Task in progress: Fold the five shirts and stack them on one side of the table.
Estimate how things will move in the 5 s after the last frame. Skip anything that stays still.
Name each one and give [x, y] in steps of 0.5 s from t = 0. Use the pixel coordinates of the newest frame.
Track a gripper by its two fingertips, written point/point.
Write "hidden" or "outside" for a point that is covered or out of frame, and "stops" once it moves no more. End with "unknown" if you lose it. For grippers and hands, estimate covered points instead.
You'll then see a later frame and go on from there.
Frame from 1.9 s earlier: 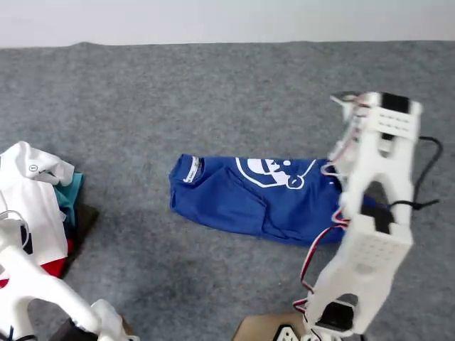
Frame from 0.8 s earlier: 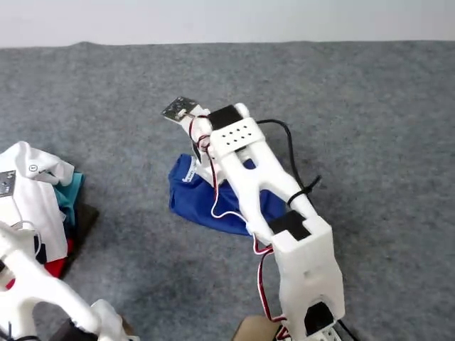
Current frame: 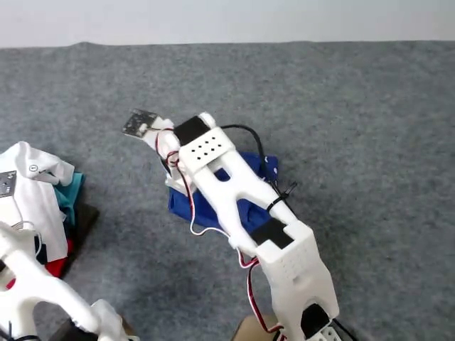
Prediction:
right gripper: [187, 179]/[195, 179] [237, 148]/[248, 143] [249, 172]/[257, 168] [228, 187]/[235, 183] [208, 201]/[214, 197] [189, 209]/[195, 205] [189, 216]/[195, 212] [183, 218]/[189, 214] [176, 220]/[182, 216] [178, 215]/[184, 211] [178, 214]/[184, 210]

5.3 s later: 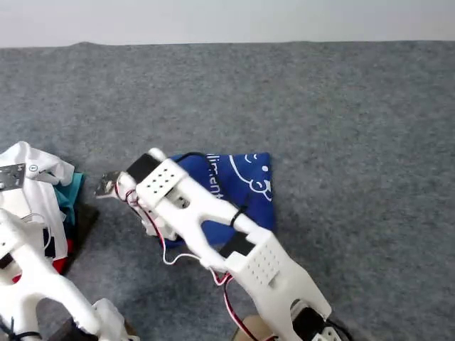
blue printed shirt: [216, 199] [216, 199] [222, 199] [223, 199] [224, 196] [226, 193] stops
right gripper: [173, 239]/[178, 234] [222, 211]/[228, 208] [259, 222]/[266, 219] [252, 188]/[260, 184] [243, 172]/[251, 169] [236, 165]/[243, 162] [230, 158]/[235, 155] [214, 179]/[219, 175] [197, 200]/[203, 196] [181, 221]/[187, 217] [182, 223]/[187, 219]

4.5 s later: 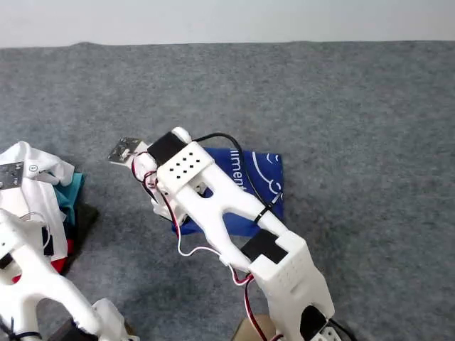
right gripper: [181, 221]/[187, 217] [182, 223]/[187, 219] [182, 226]/[188, 221] [178, 229]/[184, 224] [172, 232]/[177, 228] [178, 221]/[184, 217] [193, 200]/[198, 196] [190, 209]/[196, 205] [202, 189]/[211, 185] [229, 180]/[258, 176] [236, 186]/[279, 186]

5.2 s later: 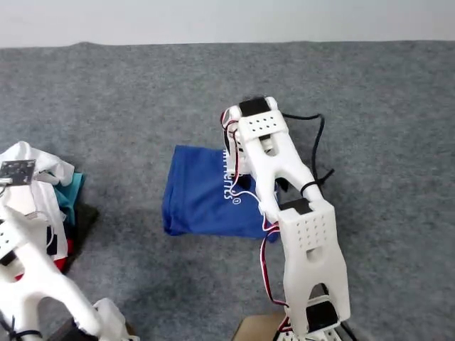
blue printed shirt: [222, 193] [223, 193] [253, 179] [283, 166] [286, 151] [286, 151] [287, 151] [287, 150] [287, 148] [311, 153] [377, 175]
left gripper: [31, 232]/[45, 233] [38, 229]/[51, 231] [41, 233]/[54, 235] [44, 237]/[57, 239] stops
right gripper: [242, 187]/[285, 189] [240, 189]/[273, 188] [276, 169]/[296, 169] [312, 149]/[319, 150] [308, 134]/[320, 139] [308, 132]/[333, 136] [291, 129]/[319, 146] [285, 139]/[310, 153] [286, 145]/[304, 155] [318, 148]/[328, 154] [391, 168]/[399, 174]

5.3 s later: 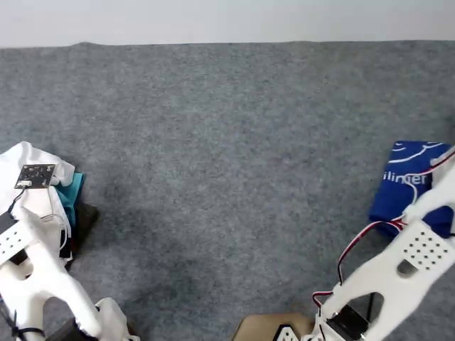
blue printed shirt: [417, 190] [414, 192] [412, 193] [417, 194] [419, 196] [425, 205] stops
right gripper: [435, 190]/[442, 197] [430, 190]/[438, 197] [429, 189]/[438, 198] [437, 188]/[449, 202] [439, 190]/[453, 206] [443, 225]/[454, 238] [452, 210]/[454, 225] [442, 209]/[451, 224] [405, 169]/[422, 182] [382, 180]/[399, 194] [365, 207]/[380, 216]

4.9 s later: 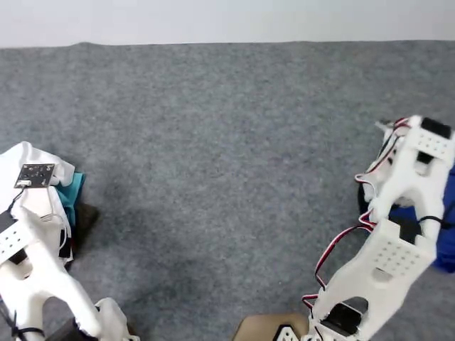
white shirt: [31, 204] [31, 204] [31, 204] [31, 204] [31, 204] [26, 197] [21, 177] [60, 142] [176, 174] [188, 176] [178, 188]
red shirt: [30, 240] [30, 240] [30, 240] [30, 240] [30, 240] [30, 240] [31, 239] [37, 242] [68, 249] [73, 249] [75, 250]
left gripper: [44, 237]/[57, 239] [44, 237]/[57, 239] [36, 232]/[60, 236] [15, 206]/[51, 212] [12, 209]/[44, 222] [17, 220]/[28, 225] [4, 164]/[7, 164] [45, 67]/[57, 73] [175, 50]/[181, 58] [189, 73]/[193, 80] [145, 116]/[151, 117]
right gripper: [365, 206]/[380, 215] [367, 211]/[380, 219] [375, 200]/[387, 207] [350, 232]/[360, 236] [344, 241]/[353, 244] stops

